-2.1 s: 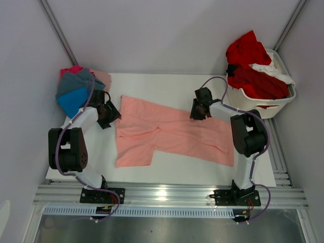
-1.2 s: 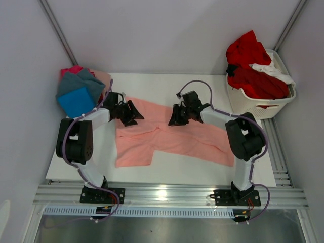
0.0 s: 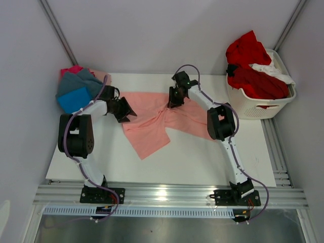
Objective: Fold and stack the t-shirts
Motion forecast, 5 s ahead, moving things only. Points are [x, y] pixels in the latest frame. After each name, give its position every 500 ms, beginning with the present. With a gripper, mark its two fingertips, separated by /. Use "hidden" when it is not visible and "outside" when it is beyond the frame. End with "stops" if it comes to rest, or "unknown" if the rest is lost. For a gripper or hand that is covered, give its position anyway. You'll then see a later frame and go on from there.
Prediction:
salmon pink t-shirt: [165, 118] [168, 121] [168, 121] [168, 121] [168, 121] [168, 121] [168, 122] [166, 124] stops
robot's left gripper: [130, 120]/[136, 115] [131, 118]/[136, 113] [137, 126]/[144, 122] [128, 147]/[137, 143] [127, 158]/[136, 154] [130, 161]/[136, 159] [134, 160]/[134, 160] [121, 155]/[121, 155] [117, 152]/[117, 152] stops
robot's right gripper: [168, 108]/[171, 109] [176, 117]/[179, 116] [195, 123]/[198, 123] [209, 138]/[214, 140] [218, 139]/[222, 141] [226, 141]/[230, 144] [229, 141]/[234, 144] [229, 144]/[234, 148] [228, 151]/[231, 153] [228, 150]/[229, 152] [225, 147]/[231, 152]

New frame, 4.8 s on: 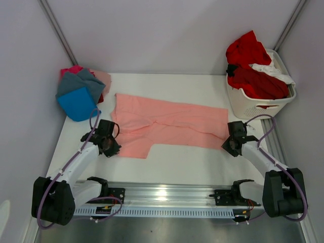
salmon pink t-shirt: [166, 126] [166, 126] [166, 126] [165, 123] [165, 120] [165, 117] [164, 112] [163, 110] stops
robot's left gripper: [117, 152]/[117, 152] [118, 152]/[118, 152] [118, 151]/[118, 151] [122, 135]/[122, 135] [116, 122]/[116, 122] [116, 111]/[116, 111] [117, 93]/[117, 93] [117, 99]/[117, 99] [118, 91]/[118, 91] [107, 98]/[121, 92] [114, 109]/[128, 102]
robot's right gripper: [225, 148]/[230, 151] [228, 148]/[232, 151] [231, 144]/[231, 144] [218, 124]/[218, 124] [219, 116]/[219, 116] [222, 107]/[222, 107] [226, 97]/[226, 97] [222, 96]/[222, 96] [219, 97]/[219, 97] [214, 96]/[222, 91] [198, 103]/[205, 98]

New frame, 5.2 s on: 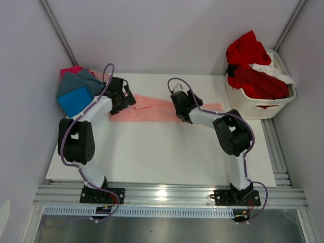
salmon pink t-shirt: [162, 110] [162, 110] [162, 110] [162, 110] [161, 112] [152, 120] stops
robot's left gripper: [119, 112]/[133, 104] [121, 117]/[135, 109] [113, 119]/[123, 111] [111, 120]/[119, 115] [114, 122]/[114, 122] [98, 135]/[98, 135] [98, 135]/[98, 135] [99, 135]/[100, 134] [98, 121]/[111, 110] [112, 109]/[124, 101] [121, 92]/[135, 91]
robot's right gripper: [195, 106]/[202, 100] [194, 112]/[197, 109] [192, 113]/[197, 110] [192, 114]/[197, 111] [191, 114]/[197, 111] [192, 121]/[198, 119] [194, 123]/[198, 122] [195, 121]/[210, 119] [185, 110]/[201, 109] [187, 98]/[198, 102] [180, 101]/[195, 99]

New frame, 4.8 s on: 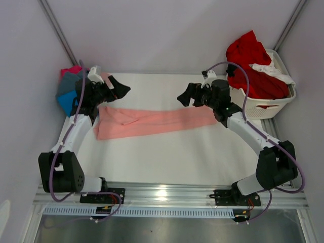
salmon pink t-shirt: [152, 123] [152, 123] [152, 123] [152, 124] [154, 127] [155, 133] [151, 134] [151, 134] [151, 134] [150, 134] [164, 123]
robot's left gripper: [118, 92]/[130, 88] [114, 108]/[130, 103] [113, 133]/[128, 125] [116, 133]/[128, 128] [120, 124]/[127, 121] [126, 107]/[132, 105] [126, 97]/[135, 94] [119, 124]/[126, 120] [128, 142]/[129, 142] [126, 145]/[127, 145] [126, 145]/[127, 145]
robot's right gripper: [178, 98]/[192, 96] [173, 103]/[188, 98] [180, 117]/[195, 113] [182, 122]/[197, 121] [184, 135]/[200, 134] [176, 150]/[191, 146] [168, 139]/[182, 133] [154, 107]/[165, 105] [133, 108]/[137, 108] [123, 133]/[127, 134] [136, 112]/[143, 113]

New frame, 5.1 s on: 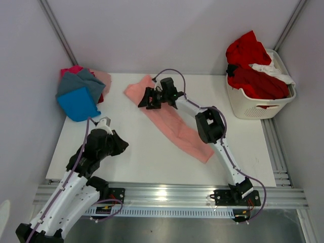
salmon pink t-shirt: [169, 119] [192, 115] [197, 117] [197, 117] [197, 117] [197, 118] [189, 121] stops
robot's left gripper: [126, 144]/[127, 144] [134, 141]/[136, 141] [147, 122]/[149, 121] [157, 121]/[158, 121] [158, 121]/[159, 121] [158, 121]/[159, 121] [155, 120]/[157, 120] [156, 123]/[157, 123] [174, 141]/[176, 142] [170, 143]/[182, 150] [169, 140]/[182, 147]
robot's right gripper: [140, 107]/[147, 109] [170, 89]/[179, 93] [173, 95]/[184, 96] [186, 115]/[202, 115] [185, 139]/[201, 137] [183, 151]/[199, 150] [167, 160]/[179, 157] [160, 140]/[172, 134] [194, 125]/[209, 127] stops

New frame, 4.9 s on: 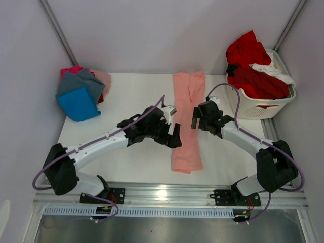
robot's left gripper: [167, 139]/[181, 145] [167, 154]/[178, 164] [165, 156]/[174, 165] [168, 161]/[168, 161] [167, 162]/[167, 162] [165, 160]/[165, 160] [159, 159]/[159, 159] [156, 159]/[157, 159] [149, 150]/[156, 153] [148, 144]/[155, 147] [150, 146]/[157, 148]
robot's right gripper: [195, 124]/[211, 126] [198, 123]/[215, 125] [199, 128]/[216, 129] [200, 129]/[216, 130] [196, 129]/[211, 130] [191, 128]/[206, 129] [191, 126]/[206, 128] [193, 123]/[207, 125] [188, 122]/[202, 123] [178, 140]/[192, 140] [181, 147]/[194, 149]

